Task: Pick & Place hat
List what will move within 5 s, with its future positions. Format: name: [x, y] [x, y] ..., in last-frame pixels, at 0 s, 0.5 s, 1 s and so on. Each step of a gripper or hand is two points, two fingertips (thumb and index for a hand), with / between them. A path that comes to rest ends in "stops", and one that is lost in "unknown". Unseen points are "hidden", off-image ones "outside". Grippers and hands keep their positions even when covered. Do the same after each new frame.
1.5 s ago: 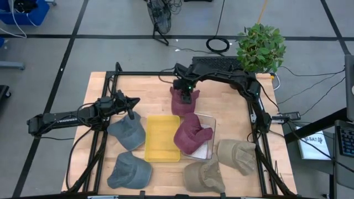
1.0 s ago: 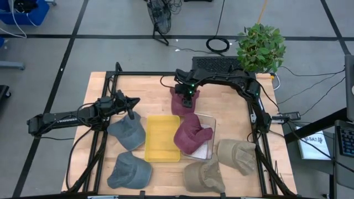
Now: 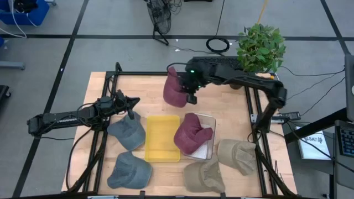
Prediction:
maroon cap: [176, 89] [184, 104] [193, 119] [194, 127] [193, 129] [193, 128] [192, 126] [192, 127] [191, 129] stops
maroon cap: [191, 134] [191, 134] [191, 134] [192, 137] [195, 139] [198, 136] [200, 135] [199, 136] [199, 138] stops
robot's right gripper: [180, 90]/[180, 90] [193, 106]/[193, 106] [202, 126]/[202, 126] [202, 136]/[202, 136] [197, 141]/[197, 141] [204, 140]/[204, 140] [204, 144]/[204, 142] [205, 139]/[204, 136] [200, 131]/[200, 131] stops

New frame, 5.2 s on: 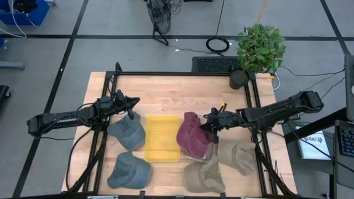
robot's left gripper: [140, 98]/[141, 98] [140, 98]/[141, 98] [140, 98]/[141, 98] [140, 97]/[141, 97] [140, 94]/[140, 95] [142, 100]/[143, 101] [132, 91]/[132, 92] [131, 98]/[132, 99] [126, 110]/[127, 111] [126, 121]/[130, 128] [124, 123]/[129, 132]
robot's right gripper: [199, 128]/[199, 127] [208, 119]/[208, 115] [222, 114]/[222, 114] [223, 115]/[223, 115] [222, 116]/[222, 116] [221, 113]/[221, 113] [221, 112]/[221, 112] [220, 119]/[220, 119] [221, 123]/[221, 123] stops

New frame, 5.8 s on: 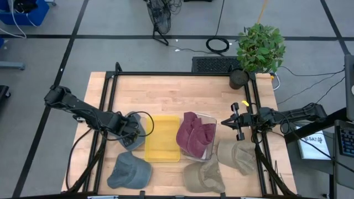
yellow tray: [163, 138] [163, 138] [163, 138] [163, 138] [163, 138] [163, 138] [164, 139] [165, 140] [165, 140] [155, 138] [154, 138]
blue cap: [128, 131] [128, 131] [128, 132] [127, 129] [138, 114] [159, 123] [165, 129] [170, 135] [166, 136] [153, 137] [153, 137]
robot's left gripper: [124, 125]/[129, 135] [125, 125]/[129, 135] [123, 127]/[127, 136] [125, 131]/[125, 132] [134, 118]/[135, 118] [152, 126]/[152, 126] [157, 135]/[157, 135] [163, 136]/[163, 136] [160, 139]/[160, 139] [150, 139]/[150, 139] [150, 140]/[150, 140]

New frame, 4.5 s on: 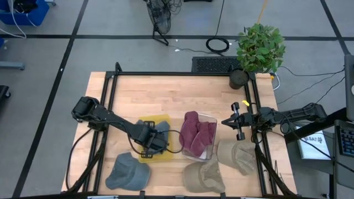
person's hand: outside outside outside outside outside outside outside outside outside [50, 74]/[49, 77] [65, 56]/[64, 59]
robot's left gripper: [150, 139]/[150, 139] [150, 140]/[150, 140] [154, 137]/[153, 145] [137, 136]/[138, 146] [125, 147]/[126, 153] [124, 142]/[124, 142] [125, 153]/[125, 153] [126, 166]/[127, 167] [120, 177]/[124, 182] [126, 171]/[133, 179] [128, 175]/[133, 182]

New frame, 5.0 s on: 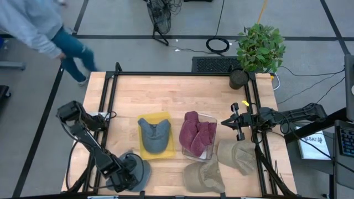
blue cap: [129, 172] [127, 172] [128, 144] [150, 134] [158, 135] [159, 138] [156, 139] stops
person's hand: [65, 56]/[64, 59] [102, 45]/[100, 48] [119, 40]/[117, 42] [138, 29]/[137, 32] [171, 25]/[168, 28] [186, 28]/[184, 30] outside outside outside outside outside
robot's left gripper: [128, 175]/[133, 182] [128, 179]/[128, 180] [126, 152]/[126, 152] [143, 137]/[143, 137] [150, 135]/[149, 135] [153, 138]/[152, 139] [150, 143]/[150, 143] [149, 145]/[149, 145] [148, 140]/[146, 145] [147, 133]/[145, 138] [142, 109]/[142, 110]

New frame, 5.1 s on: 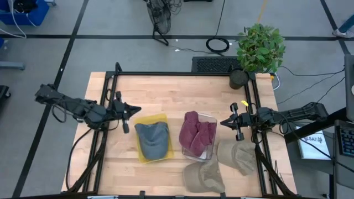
robot's right gripper: [220, 123]/[220, 123] [220, 123]/[220, 123] [220, 122]/[220, 122] [220, 123]/[220, 123] [221, 122]/[221, 122] [220, 123]/[220, 123] [220, 114]/[220, 114] [232, 130]/[232, 130] [239, 160]/[239, 159] [240, 168]/[244, 161] [241, 162]/[245, 156]

